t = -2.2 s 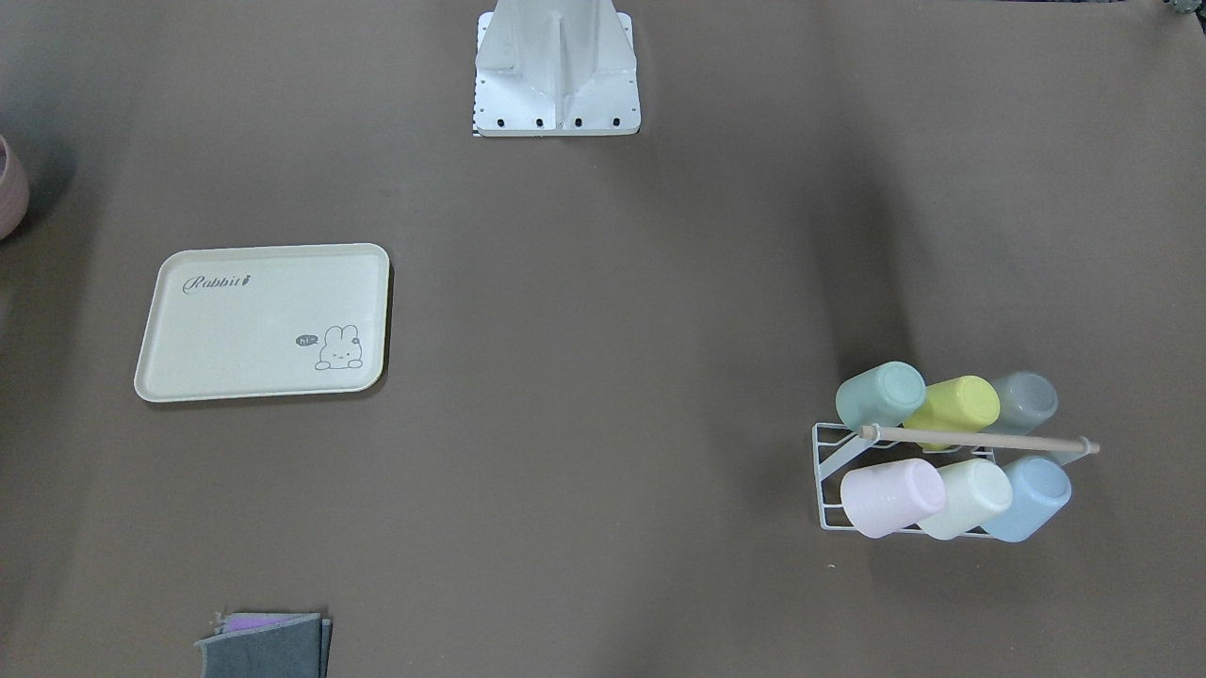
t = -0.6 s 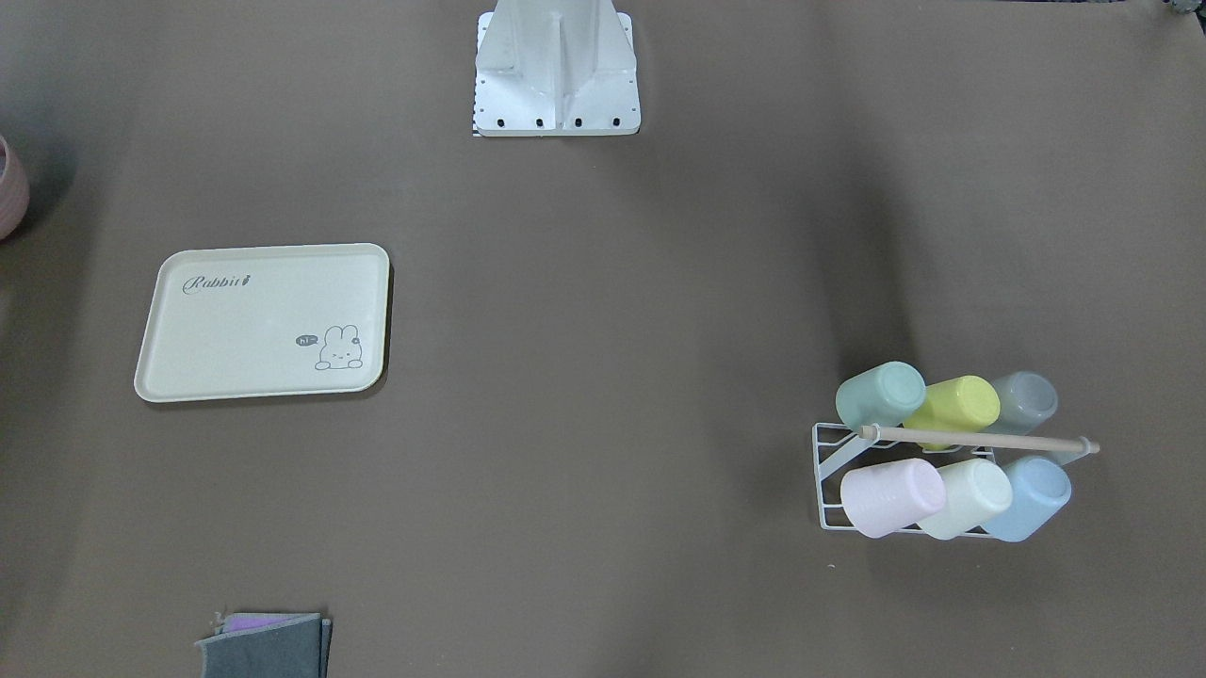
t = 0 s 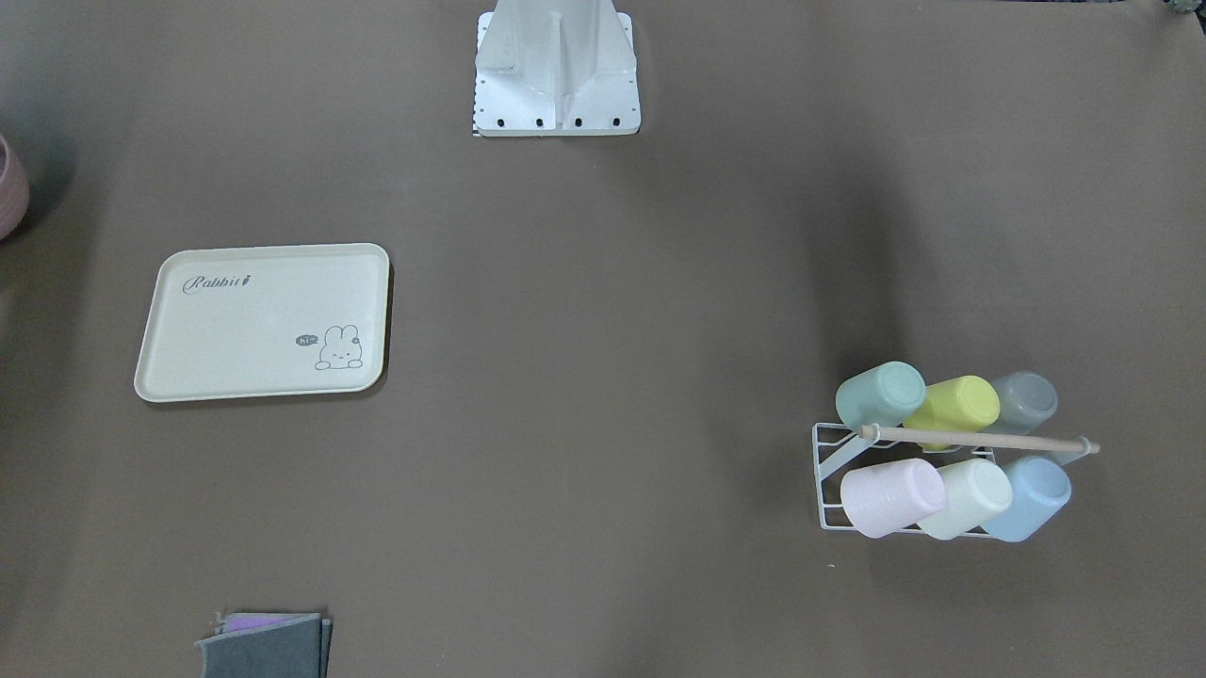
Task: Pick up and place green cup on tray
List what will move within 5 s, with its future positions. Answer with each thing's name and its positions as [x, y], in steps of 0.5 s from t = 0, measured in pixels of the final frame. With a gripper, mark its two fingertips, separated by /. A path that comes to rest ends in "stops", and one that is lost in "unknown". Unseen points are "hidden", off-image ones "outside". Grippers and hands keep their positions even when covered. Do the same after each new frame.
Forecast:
robot's left gripper: outside outside outside outside [1149, 225]/[1068, 234] [954, 204]/[873, 196] [906, 237]/[841, 210] [926, 274]/[914, 244] [900, 332]/[927, 301] [893, 366]/[932, 333] [848, 353]/[899, 322]
robot's right gripper: outside outside outside outside outside outside [7, 325]/outside [110, 352]/[51, 355] [167, 342]/[111, 345] [175, 334]/[123, 340] [158, 329]/[114, 338]

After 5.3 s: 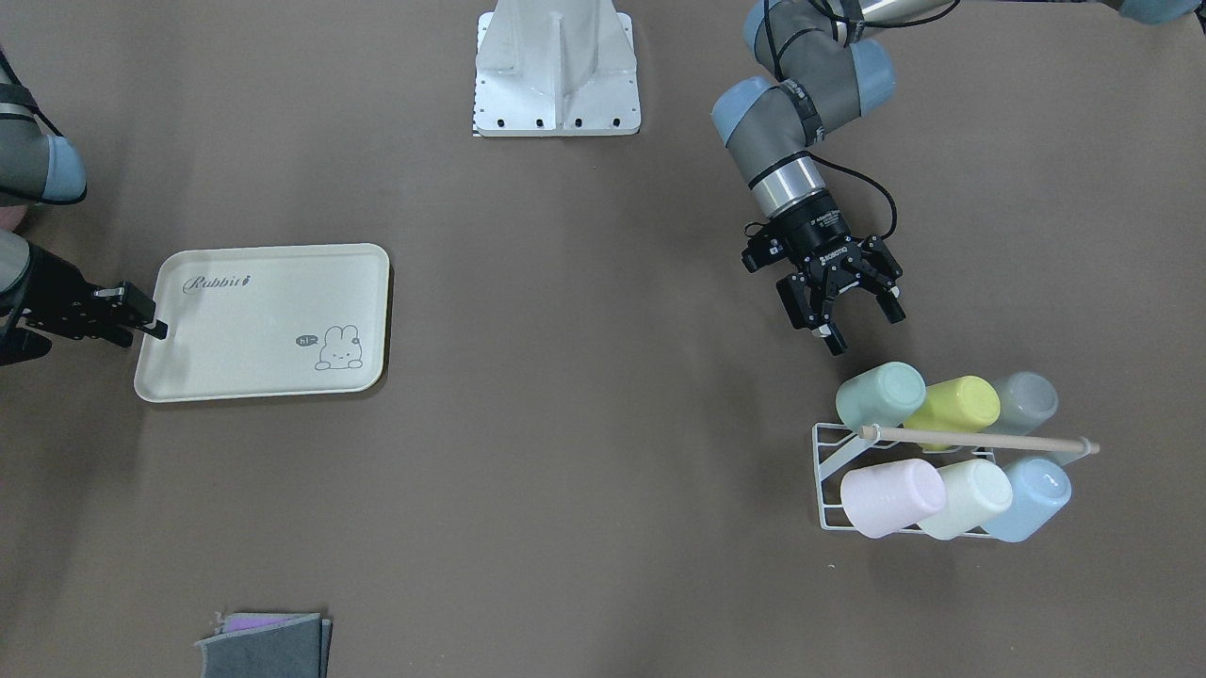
green cup: [880, 395] [880, 395] [880, 395] [881, 395] [884, 394] [887, 393] [891, 392] [896, 391] [892, 385] [865, 365] [838, 346]
white rabbit tray: [264, 322] [265, 322] [267, 322] [268, 322] [268, 322] [277, 324] [309, 332] [341, 339] [382, 342] [451, 329] [519, 317]
robot's left gripper: [845, 355]/[898, 325] [842, 367]/[898, 336] [845, 380]/[901, 347] [846, 397]/[903, 364] [863, 425]/[917, 391] [868, 431]/[924, 395] [868, 431]/[923, 397] [877, 430]/[922, 403] [891, 414]/[938, 390] [898, 376]/[951, 353] [868, 346]/[917, 337]
robot's right gripper: [166, 334]/[128, 343] [175, 343]/[143, 349] [164, 338]/[132, 344] [162, 340]/[130, 345] [167, 341]/[137, 346] [166, 342]/[145, 345] [159, 342]/[157, 342] [180, 350]/[177, 350] [284, 359]/[282, 359] [398, 356]/[395, 356] [453, 345]/[451, 345]

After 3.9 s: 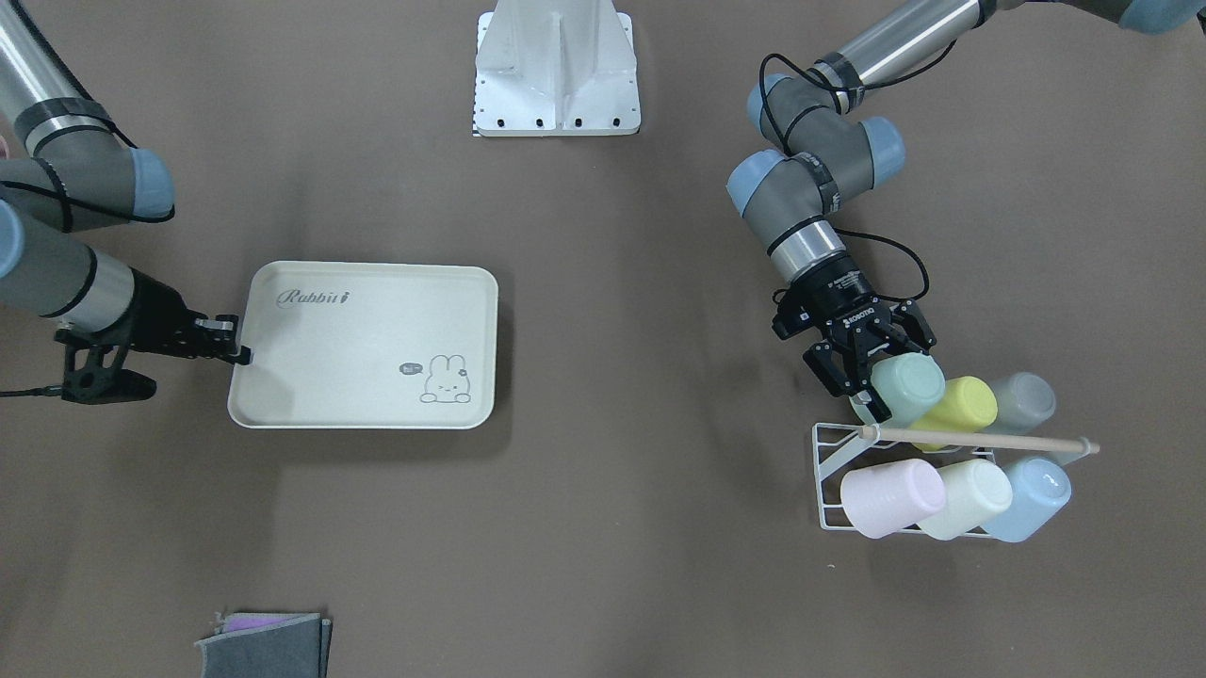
green cup: [899, 390] [872, 370] [845, 350] [817, 331] [728, 323] [636, 316] [580, 300] [566, 272] [554, 272] [546, 289] [545, 291]
white rabbit tray: [366, 345] [434, 332] [503, 320] [571, 308] [568, 308] [560, 308] stops
robot's left gripper: [890, 422]/[936, 397] [897, 385]/[949, 361] [888, 347]/[940, 332] [786, 355]/[819, 358] [718, 380]/[717, 372] [646, 374]/[622, 353] [579, 331]/[547, 297] [559, 299]/[529, 259] [556, 312]/[528, 271] [552, 329]/[525, 290] [556, 334]/[530, 296]
robot's right gripper: [250, 359]/[247, 359] [376, 356]/[373, 356] [445, 350]/[442, 351] [453, 320]/[451, 320] [449, 321]/[447, 321] [445, 327]/[442, 327] [444, 328]/[437, 330] [458, 325]/[405, 333] [427, 329]/[361, 337] [312, 347]/[236, 357] [141, 359]/[56, 360]

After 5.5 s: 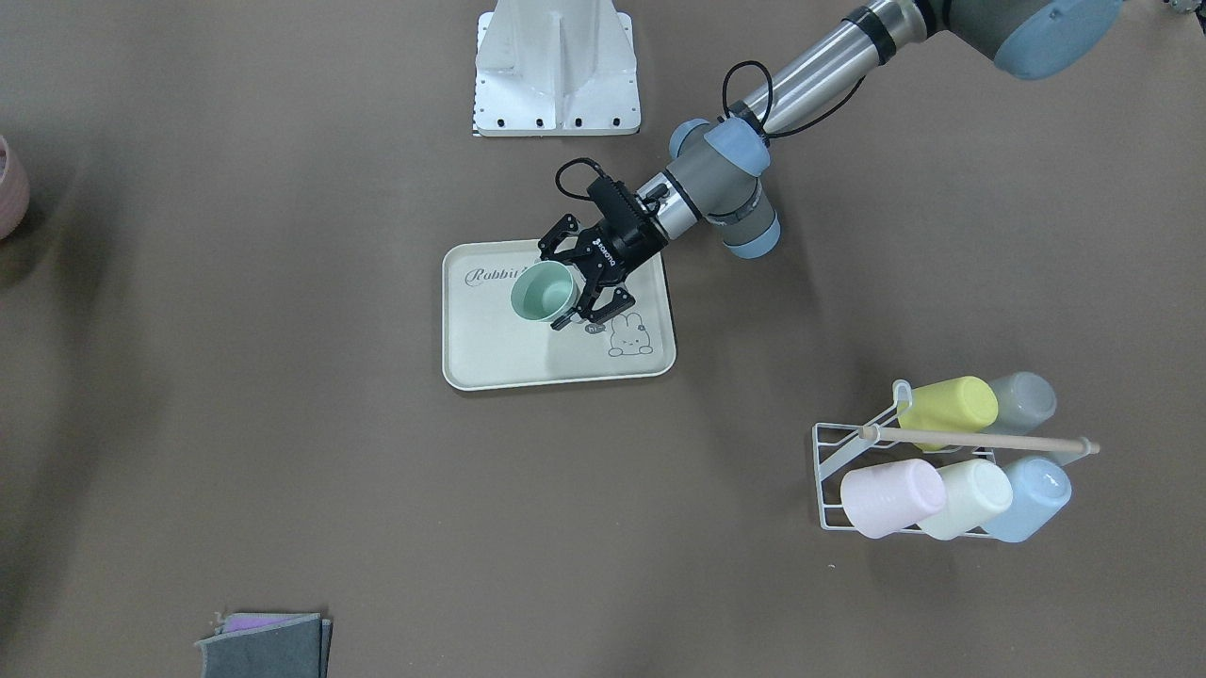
robot's left gripper: [550, 328]/[525, 289] [548, 327]/[523, 289] [545, 327]/[520, 289] [546, 328]/[517, 284] [547, 326]/[513, 274] [499, 286]/[460, 230] [466, 292]/[410, 247] [723, 430]/[634, 410] [1082, 494]/[968, 479] outside/[1119, 416] outside/[1202, 330]

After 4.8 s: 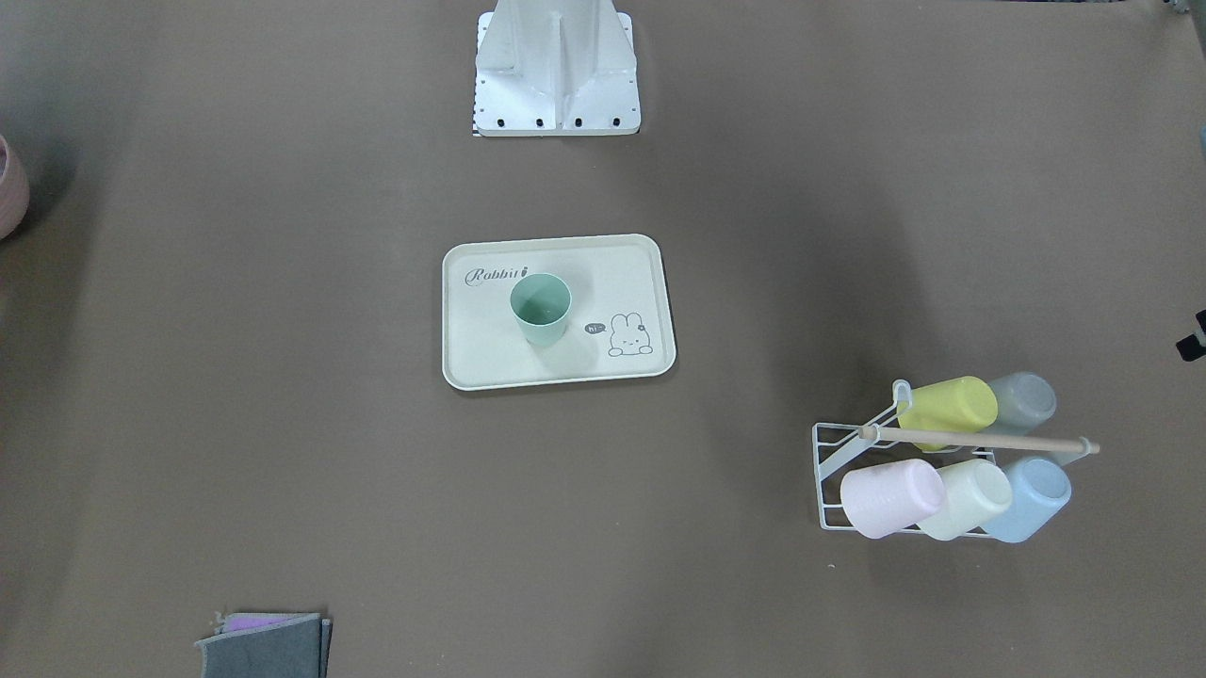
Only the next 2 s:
robot's left gripper: outside/[1183, 357] outside outside stops

